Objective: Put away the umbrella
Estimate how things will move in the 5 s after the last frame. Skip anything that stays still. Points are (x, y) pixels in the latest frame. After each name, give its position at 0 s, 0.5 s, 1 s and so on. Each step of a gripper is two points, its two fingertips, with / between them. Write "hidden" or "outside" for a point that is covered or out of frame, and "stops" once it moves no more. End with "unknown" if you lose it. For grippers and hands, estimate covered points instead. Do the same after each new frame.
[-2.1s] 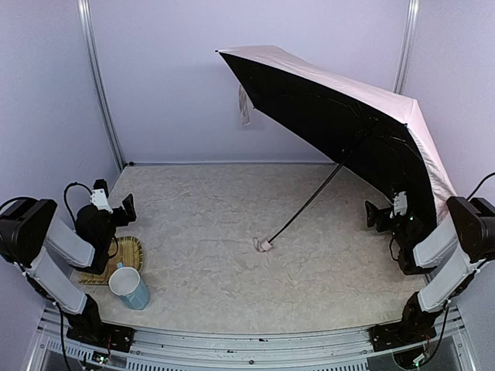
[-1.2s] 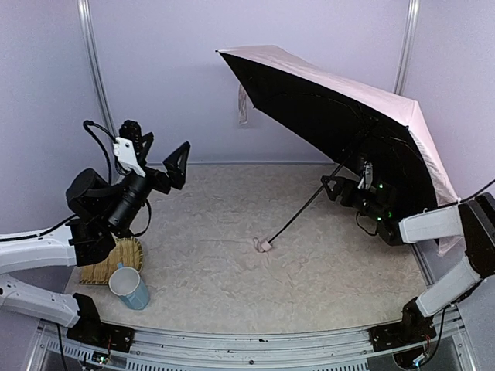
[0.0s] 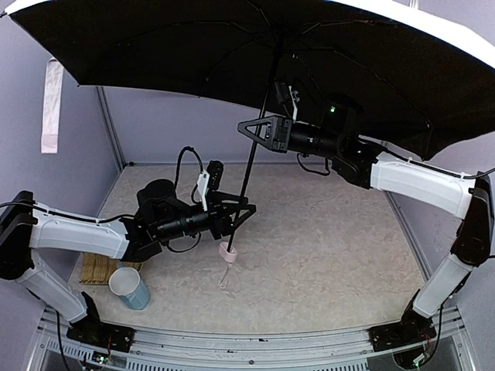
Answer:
pink and black umbrella: (259, 81) (263, 77) (255, 83) (248, 83) (250, 83) (254, 85) (257, 85) (251, 82) (251, 84) (253, 91) (258, 104)
robot's left gripper: (247, 201)/(254, 208) (249, 219)/(249, 219) (260, 230)/(260, 231) (263, 230)/(264, 231) (263, 228)/(263, 229) (264, 223)/(264, 224) (264, 222)/(264, 223) (261, 202)/(262, 203) (260, 203)/(261, 204) (260, 205)/(261, 206) (252, 198)/(253, 199)
robot's right gripper: (241, 127)/(241, 127) (240, 131)/(246, 130) (272, 100)/(277, 104) (267, 74)/(270, 78) (262, 72)/(263, 73) (261, 75)/(264, 78) (261, 79)/(272, 84) (253, 75)/(280, 75) (261, 57)/(279, 58) (262, 64)/(269, 64) (255, 72)/(261, 72)

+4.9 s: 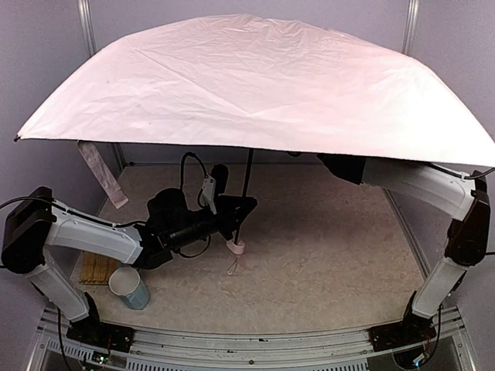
pink and black umbrella: (255, 104) (266, 104) (286, 129) (309, 122) (311, 145) (270, 171) (252, 134) (258, 181) (252, 238) (288, 139) (324, 116)
robot's left gripper: (253, 199)/(254, 199) (262, 204)/(263, 205) (250, 181)/(258, 192) (194, 191)/(203, 219) (116, 75)/(136, 82) (213, 99)/(229, 110) (196, 9)/(215, 17) (242, 165)/(254, 174) (228, 173)/(242, 185) (174, 90)/(194, 115) (168, 116)/(190, 142)
robot's right gripper: (253, 69)/(260, 69) (251, 99)/(257, 98) (263, 123)/(268, 121) (315, 39)/(320, 39) (304, 82)/(309, 81) (239, 123)/(243, 120) (213, 53)/(218, 50) (241, 203)/(244, 199) (244, 201)/(246, 198) (279, 78)/(283, 75) (341, 89)/(345, 85)

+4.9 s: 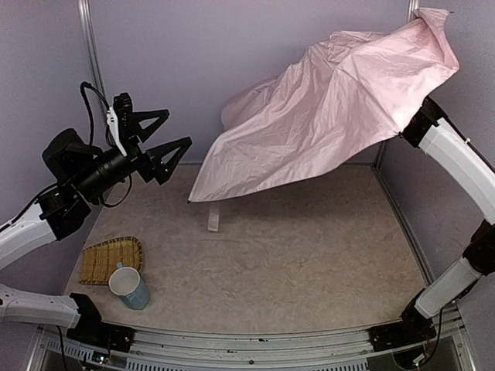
pink and black umbrella: (329, 112) (287, 146) (248, 212) (239, 228) (242, 234) (249, 238) (255, 240) (252, 241) (256, 235) (260, 230) (259, 233)
robot's left gripper: (167, 112)/(189, 139) (173, 126)/(196, 151) (188, 151)/(211, 175) (179, 154)/(203, 170) (207, 195)/(215, 197) (287, 214)/(287, 214) (250, 231)/(256, 238) (235, 154)/(254, 175) (202, 158)/(223, 177) (197, 164)/(213, 192) (239, 190)/(249, 231)
robot's right gripper: (336, 88)/(340, 84) (298, 129)/(299, 124) (257, 245)/(263, 219) (273, 228)/(283, 208) (269, 249)/(278, 241) (255, 241)/(261, 236) (280, 226)/(290, 221) (253, 256)/(262, 233) (225, 269)/(228, 264) (237, 190)/(237, 190) (231, 190)/(231, 190)

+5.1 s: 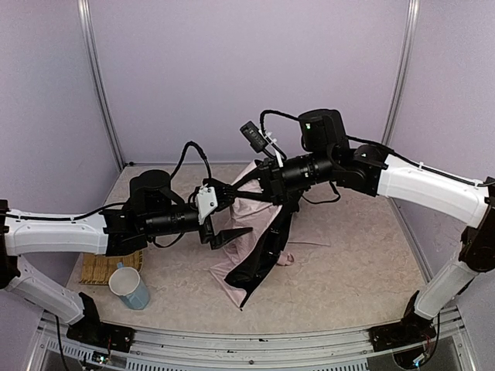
pink and black umbrella: (259, 233) (257, 234) (261, 227) (249, 231) (249, 232) (251, 232) (248, 244) (240, 246) (247, 245) (251, 244) (279, 222)
robot's left gripper: (240, 191)/(250, 228) (243, 212)/(244, 214) (257, 181)/(257, 182) (243, 188)/(244, 189) (248, 197)/(249, 197) (248, 199)/(249, 200) (238, 213)/(238, 213) (231, 219)/(232, 220) (213, 187)/(223, 203) (223, 225)/(223, 249) (232, 223)/(234, 242)
robot's right gripper: (231, 191)/(231, 191) (291, 167)/(298, 166) (267, 234)/(271, 234) (261, 252)/(264, 252) (235, 253)/(245, 235) (228, 295)/(227, 273) (226, 241)/(226, 241) (251, 235)/(251, 235) (253, 245)/(253, 245) (255, 244)/(264, 237) (261, 277)/(276, 257)

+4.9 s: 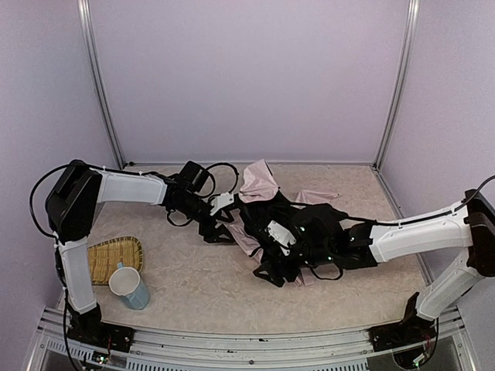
pink and black umbrella: (278, 223) (280, 220) (280, 220) (274, 222) (240, 198) (223, 219) (224, 231) (226, 238) (226, 236) (230, 232) (249, 126)
robot's left gripper: (233, 222)/(234, 242) (232, 226)/(234, 246) (232, 226)/(234, 246) (229, 216)/(232, 235) (203, 144)/(211, 175) (195, 138)/(201, 173) (213, 183)/(218, 205) (276, 190)/(276, 190) (213, 139)/(227, 158) (202, 210)/(211, 243) (173, 158)/(186, 185)
robot's right gripper: (256, 271)/(270, 251) (280, 275)/(298, 254) (278, 268)/(291, 250) (283, 257)/(287, 250) (269, 221)/(272, 214) (256, 234)/(257, 228) (258, 245)/(257, 239) (256, 248)/(257, 242) (258, 246)/(258, 241) (264, 242)/(264, 239) (296, 133)/(295, 129)

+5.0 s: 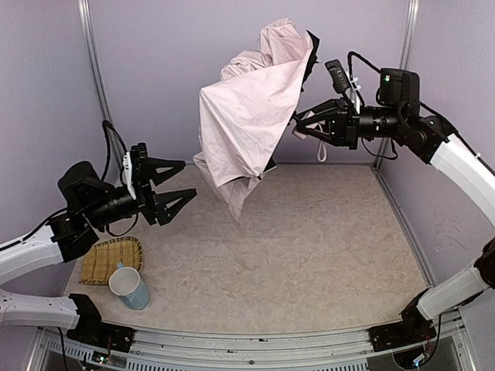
pink and black umbrella: (251, 114) (244, 114) (245, 111) (249, 117) (246, 174) (241, 232) (238, 260) (240, 257) (241, 258) (245, 253) (245, 252)
robot's left gripper: (184, 164)/(194, 191) (232, 180)/(236, 216) (246, 176)/(248, 196) (235, 192)/(236, 193) (238, 185)/(238, 185) (247, 196)/(247, 196) (218, 166)/(233, 185) (222, 173)/(234, 198) (235, 257)/(226, 292) (241, 263)/(240, 280) (240, 267)/(241, 274)
robot's right gripper: (298, 125)/(298, 120) (292, 113)/(291, 108) (293, 112)/(292, 108) (295, 126)/(293, 121) (274, 219)/(272, 212) (265, 290)/(264, 286) (265, 297)/(264, 295) (266, 287)/(265, 286) (265, 286)/(265, 286) (264, 280)/(265, 279) (258, 267)/(269, 247)

